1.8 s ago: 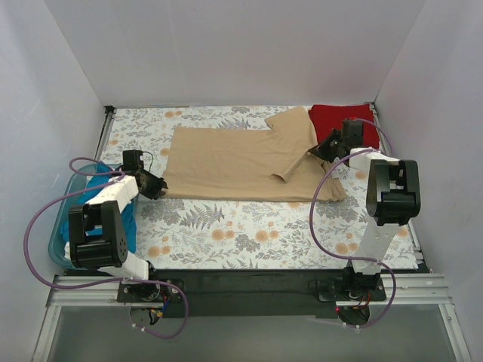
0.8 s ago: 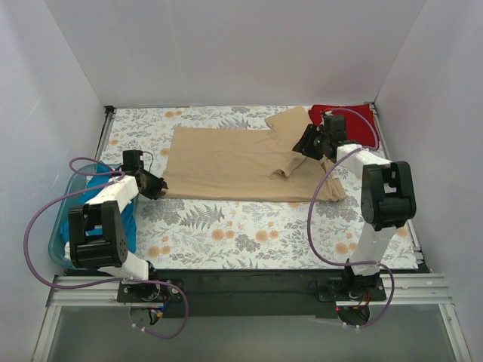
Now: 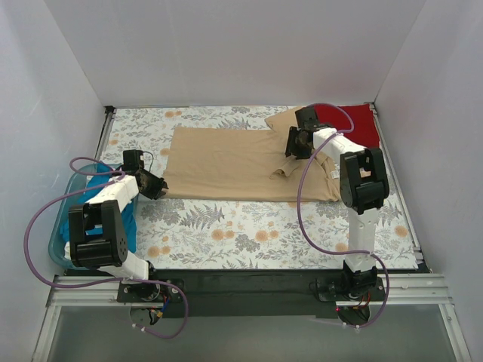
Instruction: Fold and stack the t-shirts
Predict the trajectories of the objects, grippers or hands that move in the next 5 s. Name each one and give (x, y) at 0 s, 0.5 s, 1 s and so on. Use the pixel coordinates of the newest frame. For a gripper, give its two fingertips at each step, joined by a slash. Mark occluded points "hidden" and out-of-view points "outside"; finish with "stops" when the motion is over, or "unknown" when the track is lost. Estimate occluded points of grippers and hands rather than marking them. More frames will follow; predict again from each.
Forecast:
robot's left gripper: (164, 193)/(166, 188) (164, 193)/(166, 188) (164, 193)/(166, 188) (203, 166)/(209, 161) (273, 185)/(276, 184) (280, 179)/(285, 178) (279, 175)/(288, 173) (271, 169)/(279, 166) (270, 169)/(278, 165) (270, 170)/(277, 165) (266, 170)/(274, 165)
robot's right gripper: (287, 156)/(297, 158) (294, 159)/(294, 159) (299, 152)/(299, 152) (297, 151)/(308, 155) (309, 158)/(314, 160) (307, 162)/(308, 163) (306, 167)/(307, 167) (306, 167)/(307, 167) (300, 163)/(301, 163) (293, 151)/(294, 151) (289, 151)/(290, 152)

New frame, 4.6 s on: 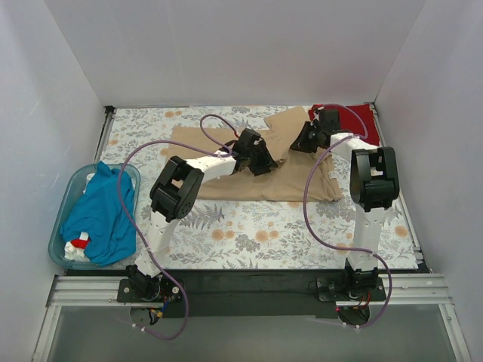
robot's left gripper: (269, 171)/(277, 166) (261, 167)/(268, 162) (256, 168)/(264, 163) (234, 158)/(241, 152) (215, 168)/(222, 162) (179, 185)/(185, 178) (156, 197)/(162, 189) (158, 198)/(162, 191) (159, 196)/(162, 191) (159, 196)/(161, 193) (159, 196)/(160, 195)
robot's right gripper: (291, 147)/(292, 148) (288, 150)/(291, 152) (284, 141)/(288, 142) (283, 156)/(286, 157) (270, 153)/(278, 154) (286, 140)/(298, 142) (328, 190)/(337, 194) (328, 191)/(340, 197) (328, 194)/(339, 200) (327, 199)/(337, 204) (332, 200)/(332, 200)

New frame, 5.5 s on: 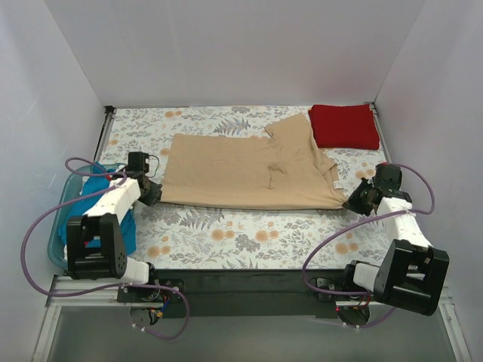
tan t-shirt: (254, 168) (254, 178) (254, 182) (254, 182) (254, 182) (254, 182) (252, 181) (250, 180) stops
robot's left gripper: (157, 201)/(158, 199) (155, 210)/(156, 208) (151, 183)/(157, 173) (163, 154)/(167, 148) (178, 136)/(183, 132) (173, 145)/(180, 141) (174, 145)/(175, 144) (163, 148)/(164, 147) stops
robot's right gripper: (345, 205)/(345, 205) (346, 218)/(346, 218) (326, 184)/(345, 196) (306, 145)/(327, 149) (299, 142)/(319, 143) (298, 139)/(318, 140) (297, 141)/(317, 143) (296, 135)/(316, 136) (298, 138)/(310, 138) (295, 134)/(306, 135) (290, 130)/(299, 131)

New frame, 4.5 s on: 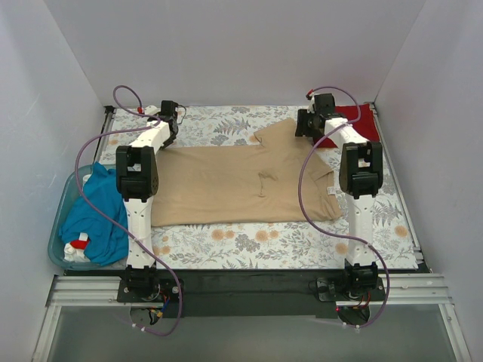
tan t-shirt: (247, 179) (247, 179) (246, 179) (246, 179) (247, 177) (247, 180) (247, 182) (246, 188) (245, 191) stops
robot's left gripper: (159, 149)/(160, 148) (159, 148)/(160, 148) (160, 148)/(161, 148) (160, 148)/(162, 147) (161, 146)/(162, 145) (160, 150)/(161, 149) (159, 156)/(160, 155) (157, 167)/(158, 165) (150, 169)/(151, 168) (150, 164)/(151, 163) (150, 176)/(151, 175)
robot's right gripper: (296, 135)/(307, 135) (292, 131)/(301, 131) (288, 130)/(291, 130) (292, 130)/(292, 130) (301, 118)/(301, 118) (302, 130)/(302, 130) (307, 139)/(307, 139) (310, 155)/(310, 155) (312, 159)/(312, 159) (314, 158)/(314, 158) (315, 175)/(315, 175)

